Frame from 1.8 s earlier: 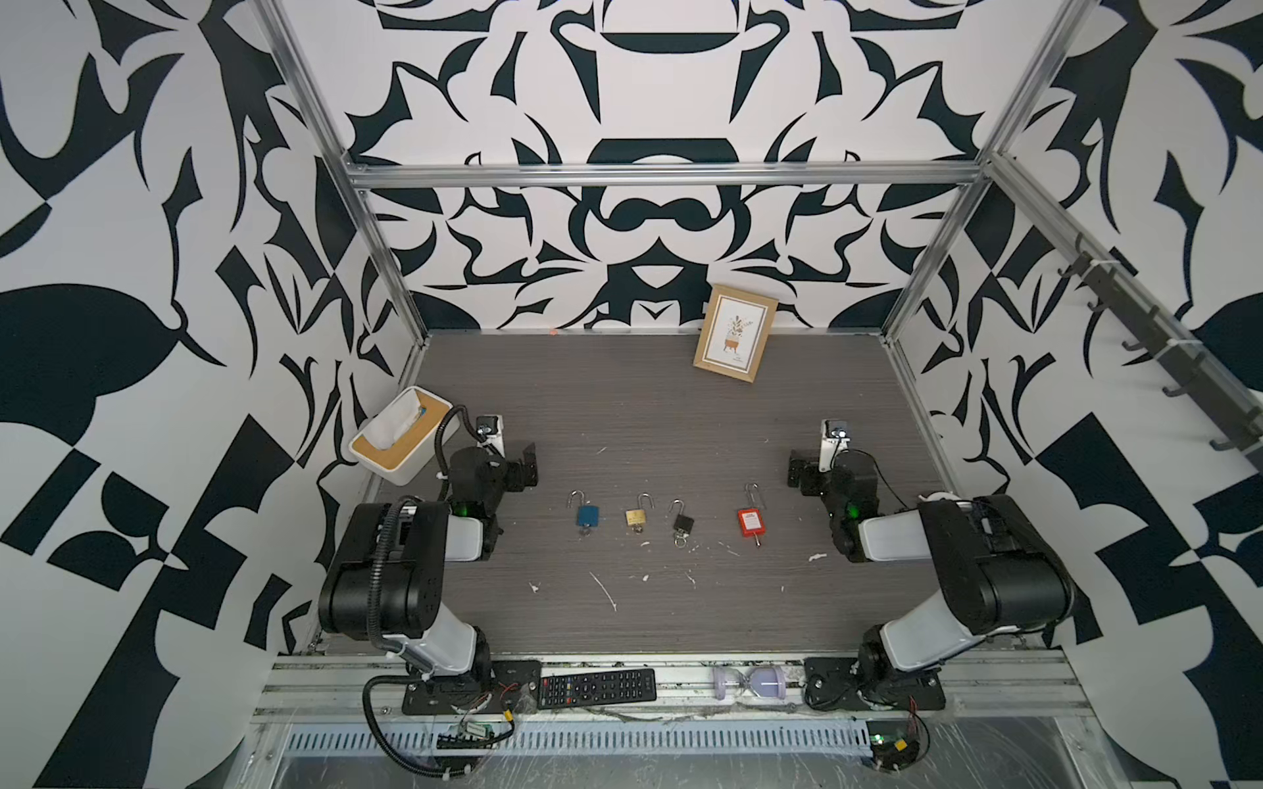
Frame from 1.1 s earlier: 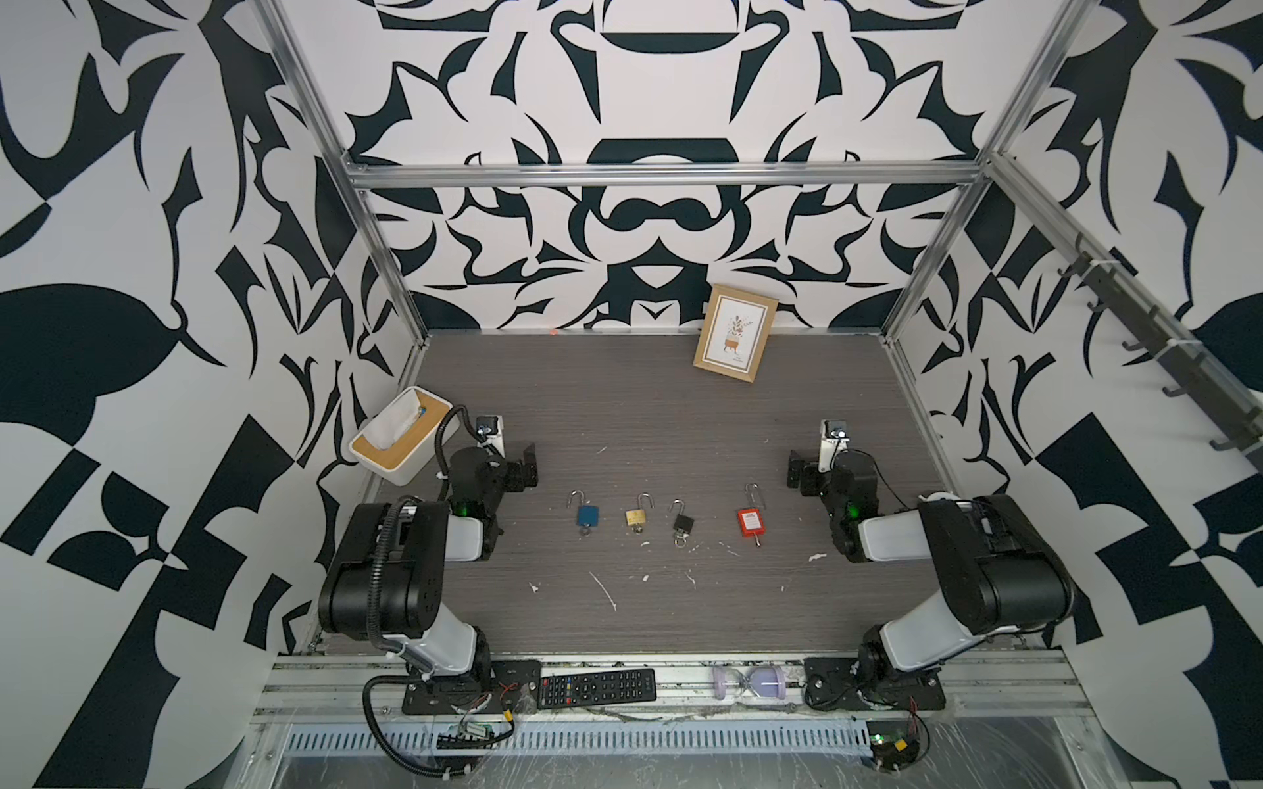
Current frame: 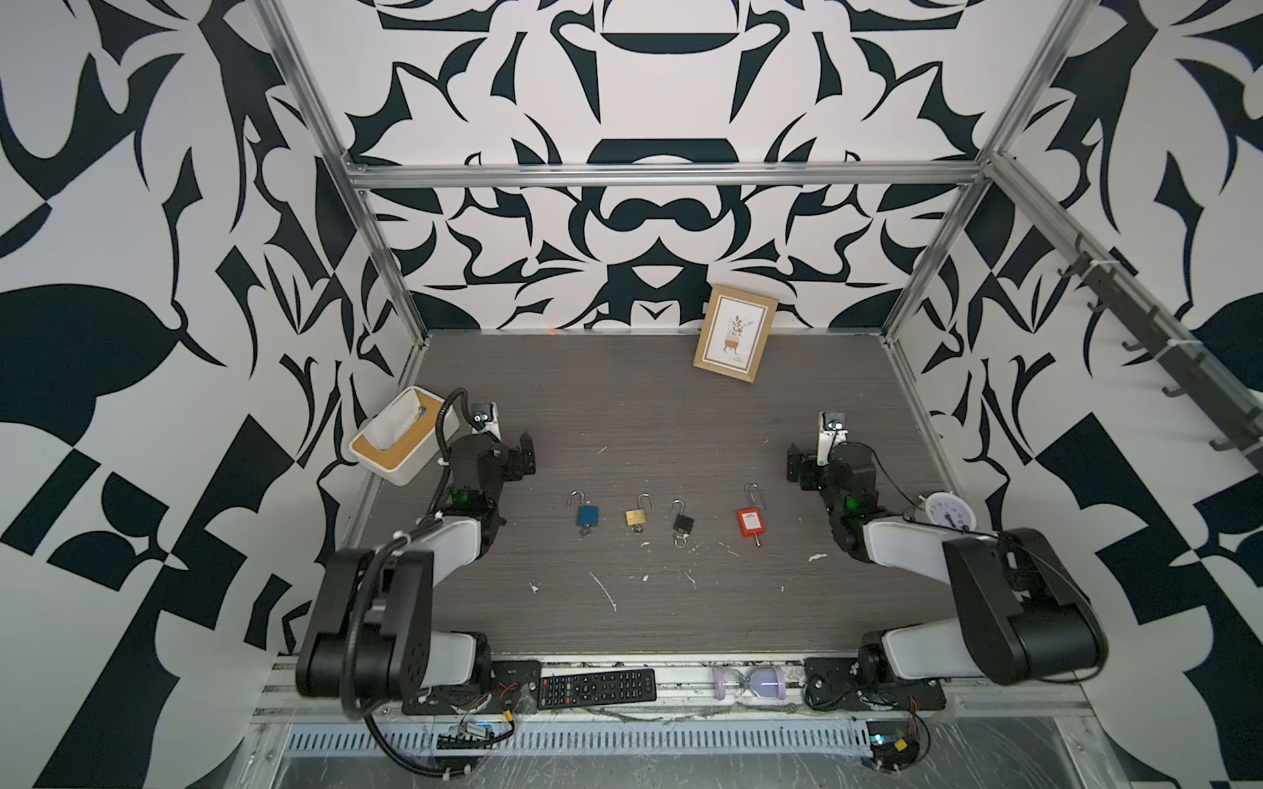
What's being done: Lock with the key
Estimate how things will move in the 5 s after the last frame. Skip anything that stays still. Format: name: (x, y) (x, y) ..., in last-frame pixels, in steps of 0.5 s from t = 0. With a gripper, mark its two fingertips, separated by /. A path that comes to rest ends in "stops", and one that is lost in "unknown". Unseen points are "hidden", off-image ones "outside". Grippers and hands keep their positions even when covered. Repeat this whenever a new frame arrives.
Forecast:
red padlock: (750, 517) (750, 517) (750, 517) hidden hidden hidden (697, 497) (683, 497) (675, 495) (672, 488) (668, 470)
small silver key: (758, 540) (758, 540) (758, 540) (758, 540) (758, 540) (762, 540) hidden hidden hidden hidden (685, 491)
robot's left gripper: (475, 438)/(525, 435) (487, 437)/(531, 419) (556, 464)/(591, 452) (579, 477)/(615, 467) (589, 483)/(626, 474) (596, 486)/(633, 479) (643, 494)/(670, 494) (663, 501)/(683, 502) (675, 500)/(684, 500) (678, 488)/(684, 488) (653, 450)/(656, 445)
robot's right gripper: (793, 447)/(843, 446) (784, 429)/(835, 435) (747, 500)/(783, 502) (740, 523)/(771, 523) (741, 526)/(765, 525) (745, 524)/(765, 521) (693, 515)/(708, 505) (677, 517)/(691, 503) (674, 513)/(688, 498) (675, 502)/(691, 487) (706, 430)/(726, 433)

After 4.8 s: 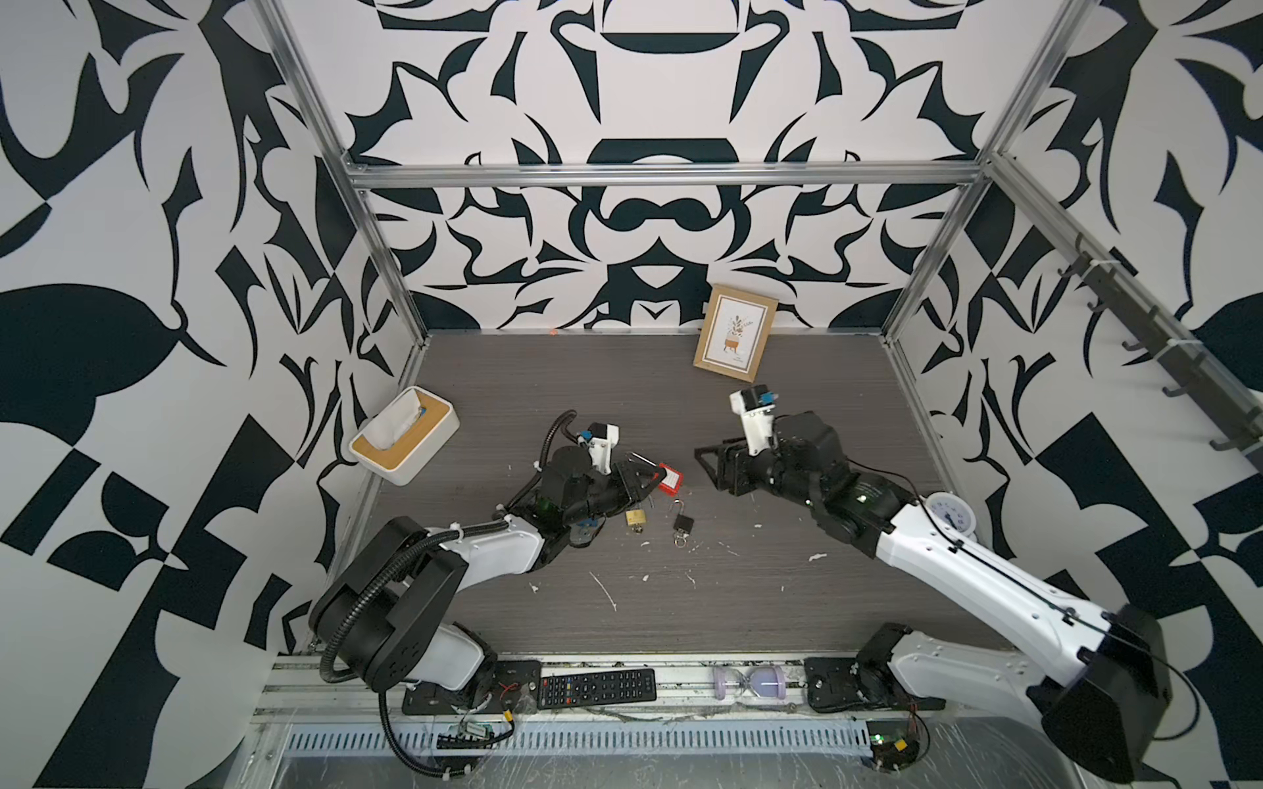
red padlock: (665, 477) (671, 459) (678, 441) (685, 425) (695, 422) (712, 440) (708, 454) (705, 448) (705, 446) (701, 451) (697, 456)
robot's left gripper: (660, 477)/(665, 473) (663, 421)/(664, 416) (672, 424)/(673, 419) (683, 427)/(684, 422) (679, 425)/(690, 405) (618, 428)/(658, 428) (645, 443)/(669, 460) (657, 447)/(670, 463) (666, 458)/(677, 469) (653, 449)/(675, 461) (669, 449)/(685, 460)
robot's right gripper: (695, 455)/(722, 446) (692, 430)/(705, 439) (686, 426)/(694, 434) (688, 424)/(692, 429) (701, 417)/(704, 422) (722, 434)/(723, 440) (716, 447)/(717, 454) (714, 442)/(714, 449) (714, 440)/(714, 447) (712, 445)/(712, 452) (703, 451)/(704, 458)

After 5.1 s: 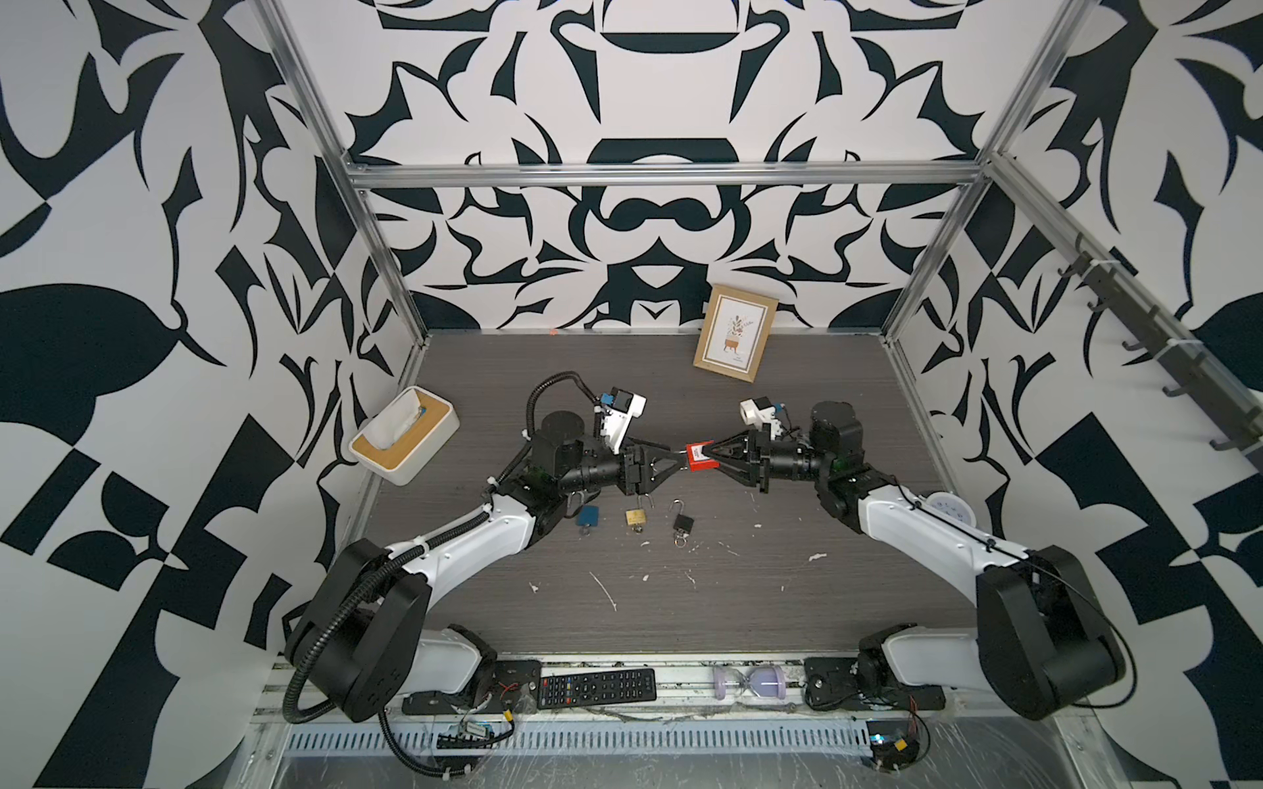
robot's right gripper: (703, 451)/(704, 458) (703, 447)/(704, 454) (709, 437)/(710, 443) (712, 437)/(713, 442) (711, 444)/(712, 450) (711, 447)/(712, 453) (711, 443)/(713, 450) (714, 436)/(714, 441) stops

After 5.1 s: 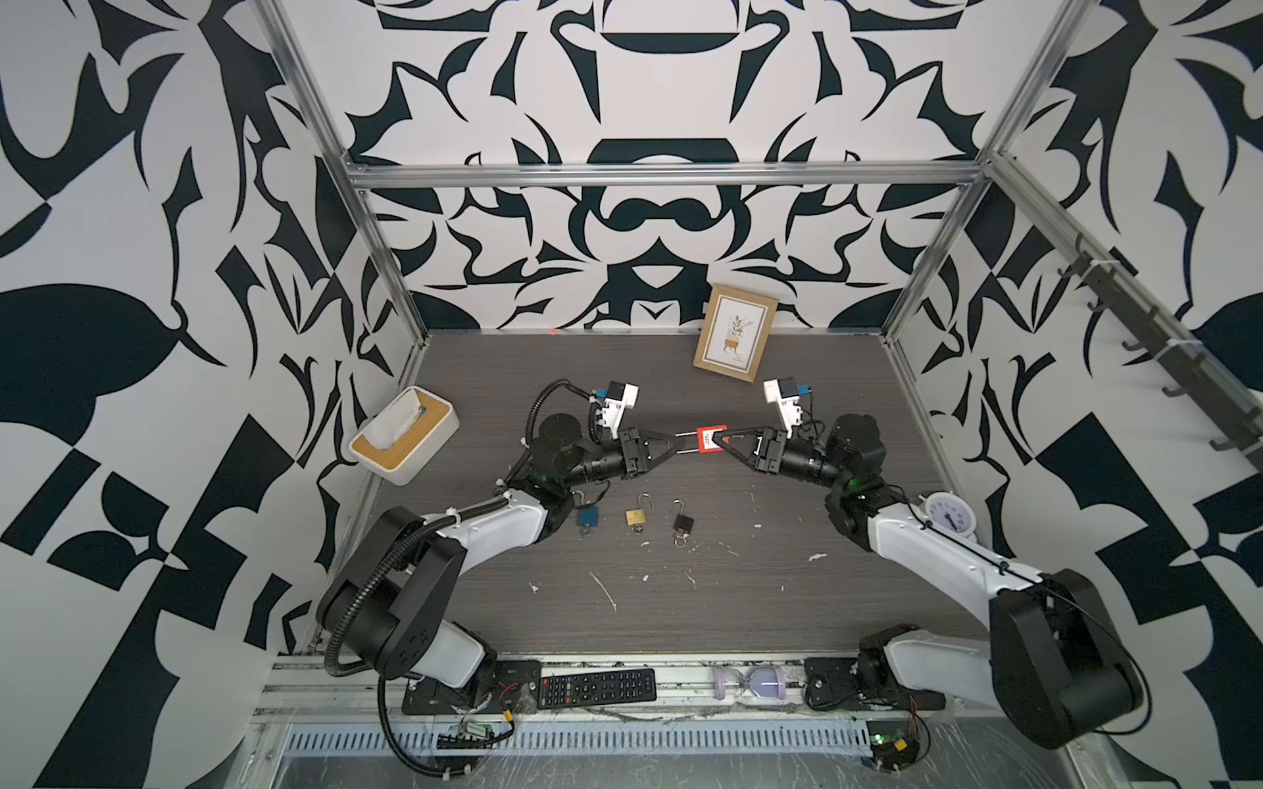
red padlock: (707, 440) (699, 430) (694, 431) (698, 432) (697, 432) (690, 441) (690, 438) (677, 425) (678, 427) (681, 435) (680, 438)
small silver key: hidden hidden hidden hidden hidden hidden hidden (697, 422) (705, 433) (707, 446) (705, 450)

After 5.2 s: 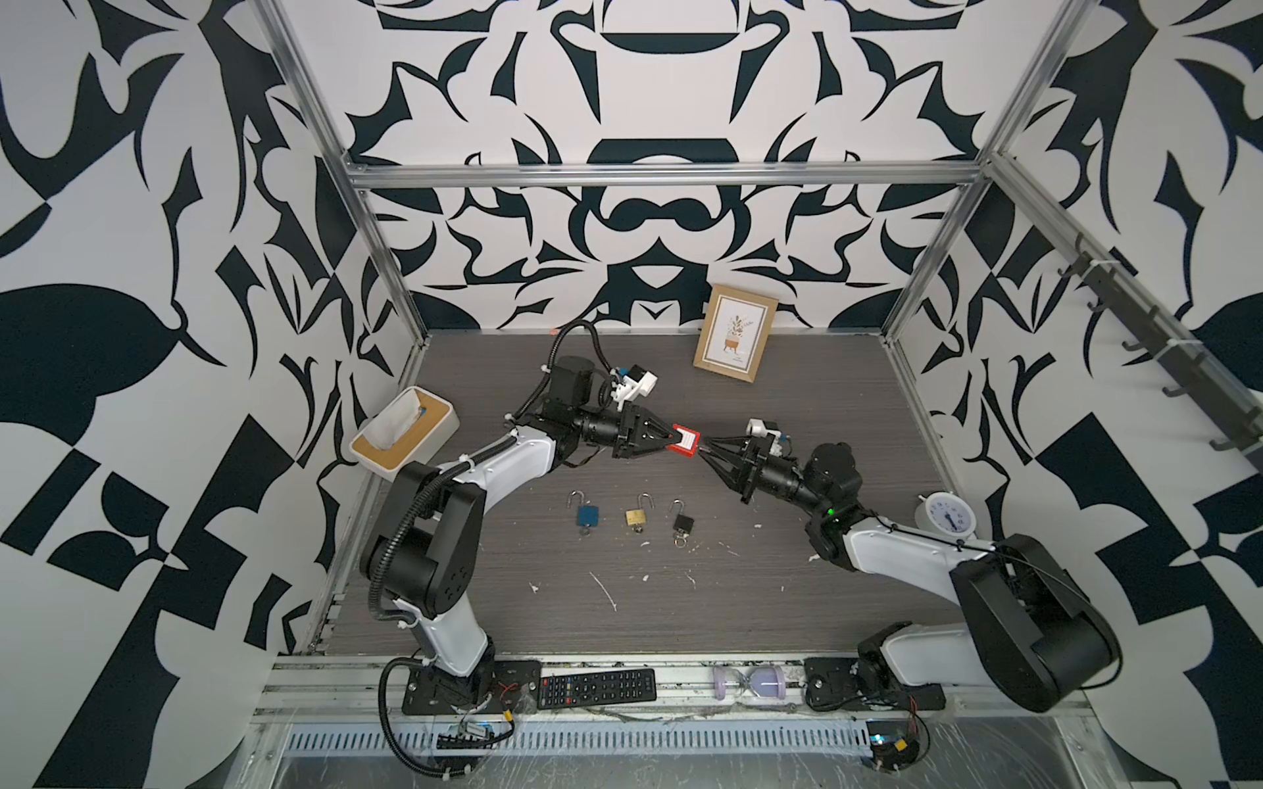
red padlock: (679, 438) (681, 434) (685, 424) (678, 423) (667, 422) (663, 432) (675, 446) (681, 452) (685, 454) (691, 454) (712, 455)
small silver key: (705, 450) (707, 440) (710, 428) (710, 428) (728, 432) (767, 472) (783, 493) stops
robot's left gripper: (678, 443)/(681, 439) (681, 439)/(683, 433) (684, 430)/(686, 422) (683, 433)/(685, 426) (668, 427)/(670, 420) (660, 438)/(663, 432) (674, 448)/(678, 443) (681, 457)/(685, 452) (685, 461)/(689, 456) (687, 460)/(691, 455) (714, 461)/(716, 455)
robot's right gripper: (704, 439)/(701, 449) (706, 438)/(706, 439) (707, 429)/(706, 430) (714, 433)/(714, 433) (741, 434)/(741, 435) (778, 491)/(778, 492) (788, 498)/(789, 498) (791, 504)/(791, 504) (783, 500)/(785, 507) (797, 480)/(803, 496) (740, 463)/(745, 473)

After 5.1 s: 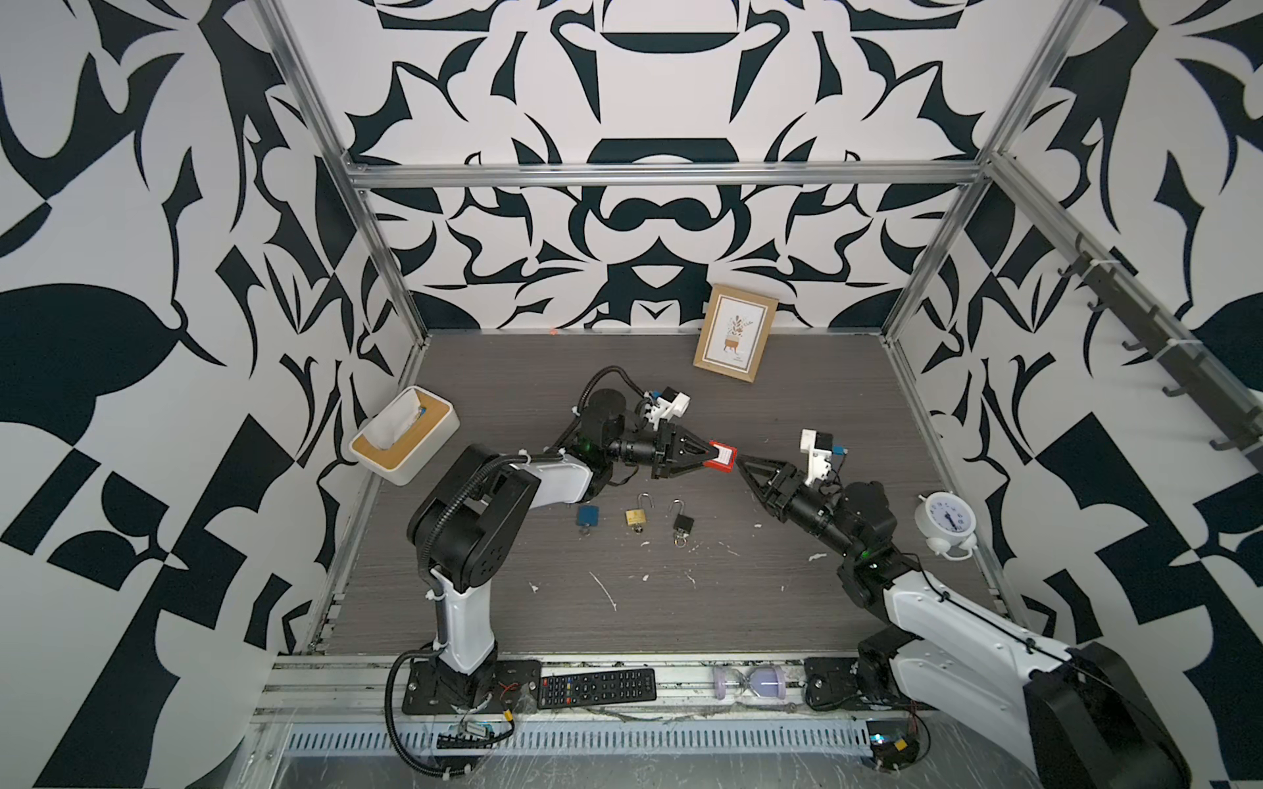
red padlock: (716, 456) (718, 456) (723, 460) (740, 462) (760, 487) (764, 494) (765, 501) stops
robot's left gripper: (715, 459)/(717, 454) (721, 462)/(723, 456) (724, 464)/(727, 459) (684, 452)/(709, 432) (610, 472)/(625, 438) (602, 450)/(625, 425) (606, 458)/(629, 433) (612, 460)/(636, 439) (614, 462)/(639, 442) stops
robot's right gripper: (739, 458)/(742, 467) (735, 453)/(737, 461) (731, 451)/(731, 455) (749, 454)/(750, 459) (769, 479)/(773, 486) (769, 489)/(774, 496) (770, 493)/(774, 500) (779, 500)/(783, 509) (771, 501)/(776, 513) (771, 502)/(779, 519) (784, 492)/(799, 508)

